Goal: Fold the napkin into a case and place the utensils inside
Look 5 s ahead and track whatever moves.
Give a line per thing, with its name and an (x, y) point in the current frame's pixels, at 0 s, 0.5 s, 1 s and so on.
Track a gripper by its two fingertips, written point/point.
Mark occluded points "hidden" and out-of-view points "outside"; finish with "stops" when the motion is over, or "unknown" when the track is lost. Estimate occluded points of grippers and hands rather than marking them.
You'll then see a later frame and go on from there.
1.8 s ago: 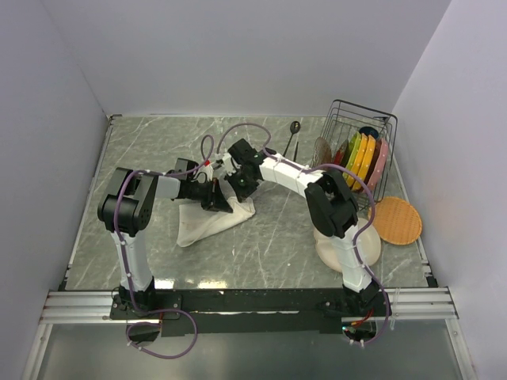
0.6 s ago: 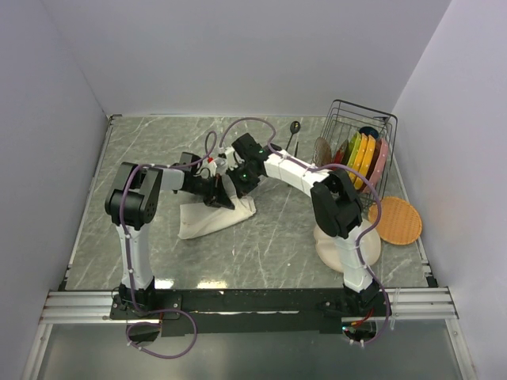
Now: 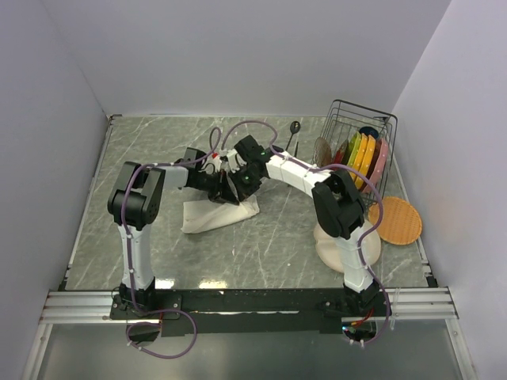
robot's left gripper: (239, 203)/(239, 203) (239, 203)/(239, 203) (237, 202)/(238, 201) (229, 201)/(233, 199) (229, 206)/(230, 206) (232, 201)/(232, 201) (232, 205)/(232, 205) (234, 201)/(234, 201) stops
robot's right gripper: (240, 200)/(240, 200) (240, 200)/(240, 200) (240, 201)/(240, 201) (241, 201)/(241, 201) (241, 201)/(241, 201) (239, 199)/(239, 199) (239, 195)/(239, 195) (239, 191)/(239, 191) (240, 190)/(240, 190) (237, 192)/(244, 185) (243, 194)/(243, 194)

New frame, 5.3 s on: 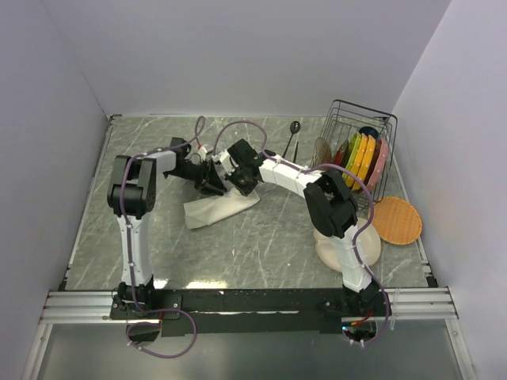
robot's left gripper: (223, 194)/(227, 190) (196, 186)/(203, 188) (210, 206)/(214, 209) (211, 193)/(211, 193) (211, 195)/(211, 195) (213, 215)/(213, 215) (213, 215)/(213, 215) (212, 214)/(212, 214) (204, 206)/(208, 201) (190, 198)/(191, 198) (198, 220)/(199, 220)
robot's right gripper: (243, 193)/(243, 193) (243, 193)/(243, 193) (243, 193)/(243, 193) (242, 192)/(242, 192) (242, 190)/(242, 190) (234, 192)/(234, 192) (225, 179)/(229, 174) (228, 204)/(229, 202) (226, 208)/(227, 207) stops

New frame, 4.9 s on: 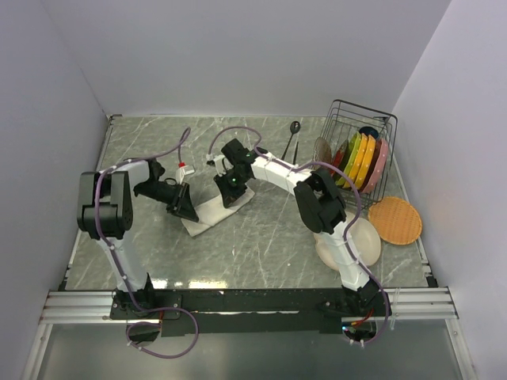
white cloth napkin: (216, 211) (216, 211) (216, 210) (214, 207) (213, 207) (209, 208) (207, 209) (206, 209) (206, 209) (203, 206) (203, 206)
robot's left gripper: (197, 219)/(199, 219) (196, 222)/(196, 221) (196, 222)/(196, 221) (195, 185)/(197, 184) (228, 199)/(228, 199) (222, 204)/(222, 204) (220, 207)/(220, 207) (219, 208)/(219, 208) (219, 207)/(219, 207) (218, 207)/(218, 207) (229, 202)/(229, 202)
robot's right gripper: (225, 207)/(226, 206) (225, 206)/(226, 205) (229, 196)/(231, 195) (230, 196)/(231, 196) (229, 196)/(230, 195) (234, 185)/(238, 182) (234, 186)/(239, 182) (231, 193)/(234, 190) (232, 193)/(232, 193) (233, 199)/(233, 199) (233, 198)/(233, 198)

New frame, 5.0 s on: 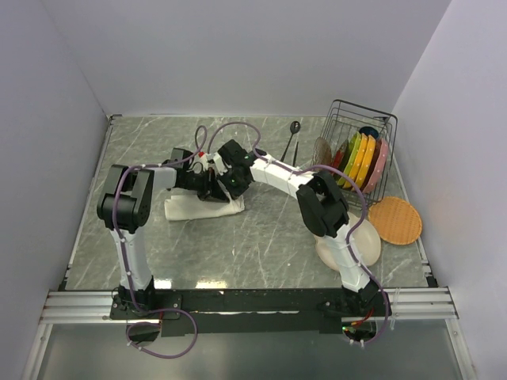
robot's left gripper: (229, 201)/(229, 201) (231, 201)/(231, 201) (232, 200)/(232, 200) (231, 199)/(231, 199) (230, 196)/(230, 196) (233, 200)/(233, 200) (235, 198)/(235, 198) (238, 196)/(238, 196) (238, 196)/(238, 196) (237, 195)/(237, 195) (234, 191)/(234, 191)

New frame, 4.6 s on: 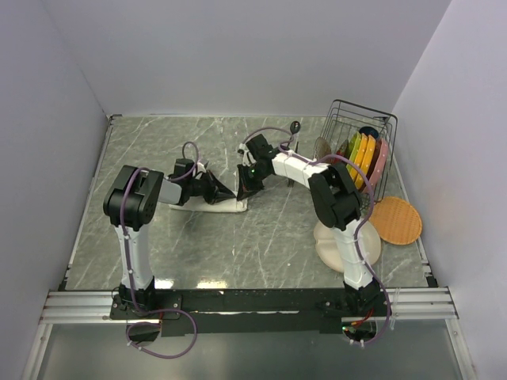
robot's left gripper: (236, 195)/(236, 195) (233, 193)/(233, 193) (232, 200)/(232, 200) (232, 199)/(232, 199) (221, 192)/(221, 191) (213, 202)/(213, 202) (213, 202)/(213, 202) (213, 202)/(213, 202) (216, 202)/(216, 202) stops
robot's right gripper: (239, 200)/(239, 200) (238, 199)/(238, 199) (237, 199)/(237, 199) (235, 199)/(235, 199) (235, 200)/(235, 200) (234, 201)/(234, 201) (231, 205)/(231, 205) (230, 205)/(233, 204) (223, 190)/(233, 183) (221, 191)/(232, 181) (225, 198)/(231, 191)

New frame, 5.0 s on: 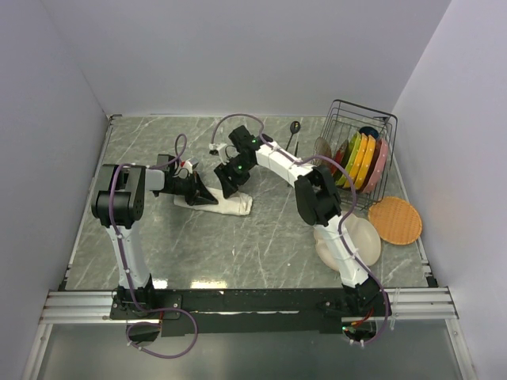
white cloth napkin: (213, 200) (214, 200) (214, 200) (216, 197) (219, 191) (214, 201) (209, 211) (206, 218) (207, 218) (206, 216) (204, 213)
robot's left gripper: (217, 202)/(217, 202) (218, 202)/(218, 202) (218, 202)/(218, 202) (215, 199)/(217, 197) (176, 174)/(179, 170) (161, 183)/(164, 179) (159, 194)/(163, 191) (166, 202)/(171, 201) (182, 219)/(185, 219) (182, 221)/(185, 220) (182, 204)/(187, 203)
robot's right gripper: (225, 198)/(232, 191) (228, 199)/(229, 198) (228, 201)/(229, 199) (231, 199)/(231, 199) (235, 182)/(235, 182) (226, 203)/(226, 203) (222, 220)/(221, 214) (215, 227)/(216, 204) (239, 206)/(243, 196) (240, 225)/(243, 217) (233, 234)/(238, 222)

